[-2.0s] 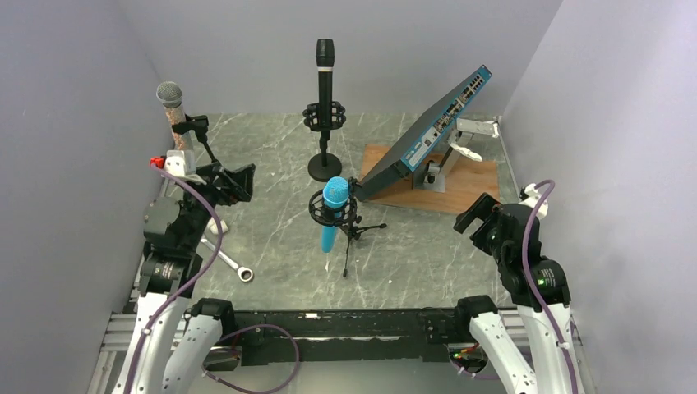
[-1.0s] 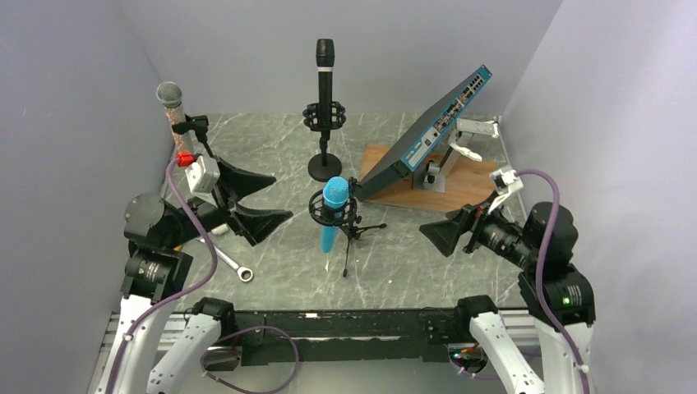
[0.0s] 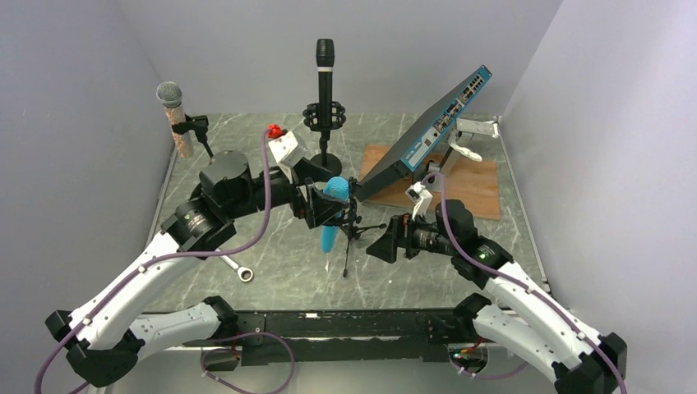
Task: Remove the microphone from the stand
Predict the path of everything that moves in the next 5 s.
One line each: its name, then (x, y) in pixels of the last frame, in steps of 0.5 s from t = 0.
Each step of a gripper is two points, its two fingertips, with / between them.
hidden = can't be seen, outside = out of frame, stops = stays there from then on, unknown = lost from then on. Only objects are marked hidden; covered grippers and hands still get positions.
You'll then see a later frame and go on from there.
blue microphone: (332, 212) (332, 212) (333, 200) (320, 171) (281, 135) (248, 151) (260, 219) (271, 225) stops
robot's left gripper: (332, 174)/(349, 202) (335, 181)/(351, 200) (339, 175)/(350, 190) (344, 140)/(355, 158) (297, 102)/(311, 125) (245, 122)/(267, 127) (254, 191)/(271, 189) (269, 201)/(283, 196) (266, 204)/(286, 198) (263, 193)/(289, 185) (282, 179)/(299, 182)
robot's right gripper: (367, 249)/(386, 241) (369, 244)/(389, 236) (372, 244)/(392, 237) (373, 246)/(393, 238) (373, 246)/(394, 239) (375, 245)/(397, 238) (378, 249)/(400, 243) (377, 246)/(397, 240) (377, 245)/(398, 238) (375, 244)/(396, 236) (373, 236)/(393, 230)

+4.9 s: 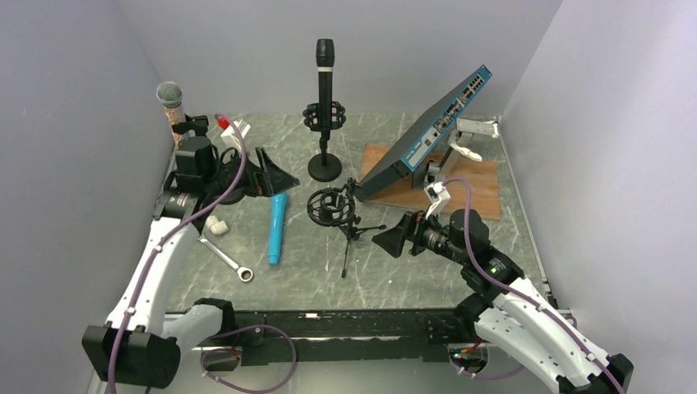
robot's left gripper: (280, 179)/(298, 181) (308, 194)/(318, 214) (311, 196)/(327, 215) (289, 194)/(308, 218) (290, 199)/(307, 224) (292, 199)/(309, 223) (293, 199)/(310, 222) (293, 199)/(311, 222) (294, 199)/(311, 222) (291, 198)/(310, 219) (279, 197)/(301, 214)
robot's right gripper: (373, 237)/(393, 231) (370, 223)/(389, 221) (362, 217)/(380, 213) (355, 224)/(372, 224) (359, 218)/(368, 221) (354, 219)/(360, 221) stops

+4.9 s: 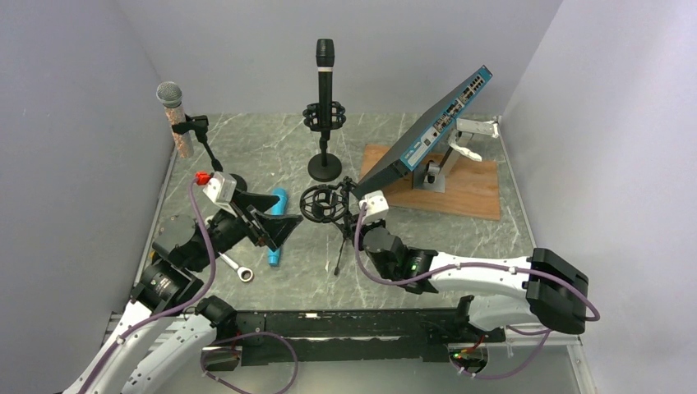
robot's left gripper: (279, 197)/(301, 214) (278, 198)/(300, 216) (276, 197)/(300, 214) (274, 195)/(297, 213) (274, 195)/(297, 213) (274, 197)/(297, 214) (268, 195)/(293, 210) (265, 194)/(290, 209) (265, 187)/(291, 202) (267, 190)/(292, 205) (268, 192)/(292, 207)
robot's right gripper: (350, 222)/(356, 219) (348, 234)/(367, 225) (358, 242)/(381, 239) (353, 227)/(367, 231) (351, 220)/(360, 222) (347, 220)/(352, 220) (344, 223)/(351, 221) (345, 229)/(364, 222) (355, 223)/(381, 216) (335, 169)/(367, 161) (333, 181)/(363, 175)

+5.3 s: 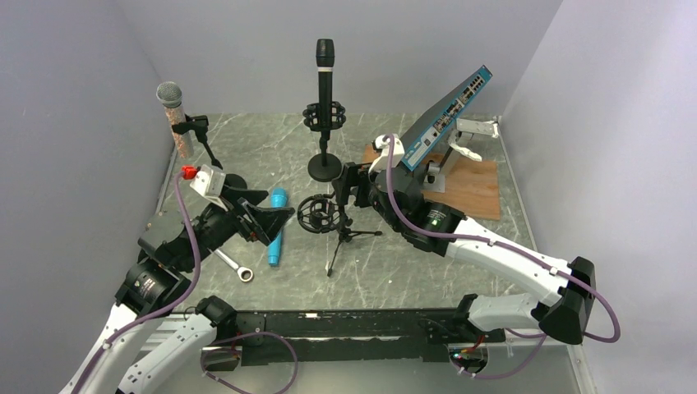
black tripod stand with shock mount: (332, 223) (332, 223) (335, 226) (339, 231) (337, 227) (333, 232) (332, 232) (331, 231) (329, 227) (341, 224) (374, 223)
robot's left gripper: (269, 192)/(293, 207) (278, 197)/(302, 210) (298, 202)/(318, 217) (302, 202)/(321, 218) (303, 201)/(322, 216) (301, 202)/(322, 215) (292, 204)/(315, 217) (283, 203)/(307, 215) (271, 205)/(297, 216) (261, 210)/(289, 220) (261, 209)/(288, 220)
robot's right gripper: (334, 182)/(364, 177) (332, 183)/(359, 182) (340, 186)/(369, 186) (355, 203)/(380, 200) (357, 201)/(384, 198) (361, 236)/(386, 235) (346, 246)/(372, 236) (338, 235)/(363, 223) (339, 221)/(346, 218) (354, 220)/(361, 218) (398, 227)/(405, 227)

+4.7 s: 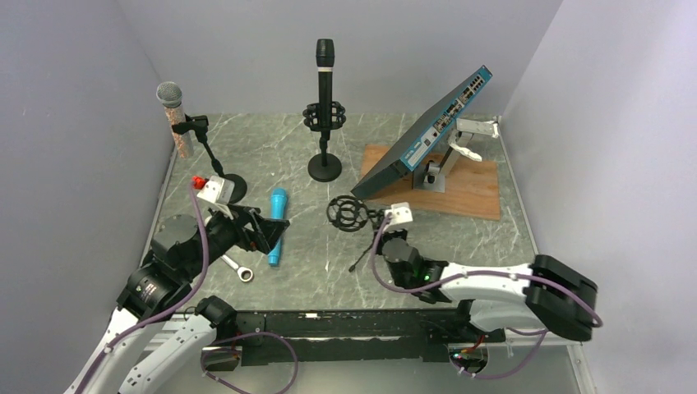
black microphone: (325, 87) (325, 87) (325, 87) (325, 87) (325, 87) (325, 87) (324, 84) (324, 61) (297, 65) (274, 139) (281, 210)
black tripod stand with shock mount: (360, 224) (381, 222) stops
robot's left gripper: (261, 209)/(288, 220) (261, 210)/(288, 221) (269, 209)/(296, 219) (278, 172)/(308, 179) (280, 94)/(310, 99) (304, 71)/(330, 75) (319, 63)/(333, 66) (323, 40)/(333, 44) (302, 25)/(315, 33) (256, 107)/(271, 113) (270, 193)/(283, 193)
robot's right gripper: (374, 223)/(381, 221) (396, 225)/(403, 225) (390, 233)/(418, 235) (385, 240)/(412, 239) (388, 242)/(414, 238) (396, 242)/(421, 237) (397, 242)/(422, 236) (397, 242)/(422, 237) (396, 242)/(422, 237) (393, 244)/(420, 239) (391, 246)/(419, 241)

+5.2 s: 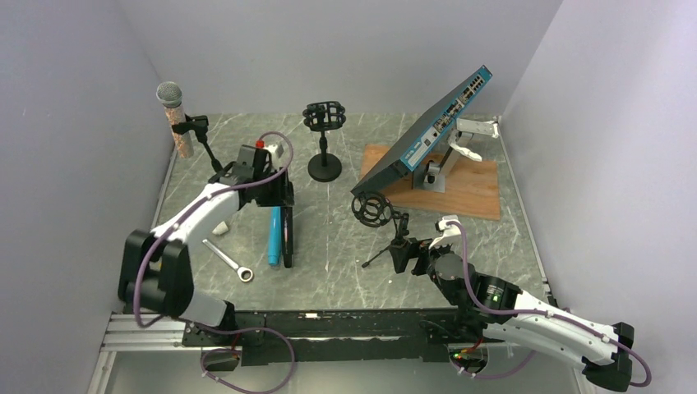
black microphone: (286, 223) (294, 224) (298, 227) (304, 227) (303, 227) (297, 227) stops
robot's left gripper: (280, 203)/(293, 202) (290, 210)/(301, 208) (292, 210)/(305, 207) (288, 189)/(306, 188) (269, 124)/(290, 122) (289, 85)/(300, 81) (312, 93)/(315, 89) (314, 107)/(320, 103) (316, 109)/(324, 106) (312, 107)/(323, 105) (306, 113)/(318, 112)

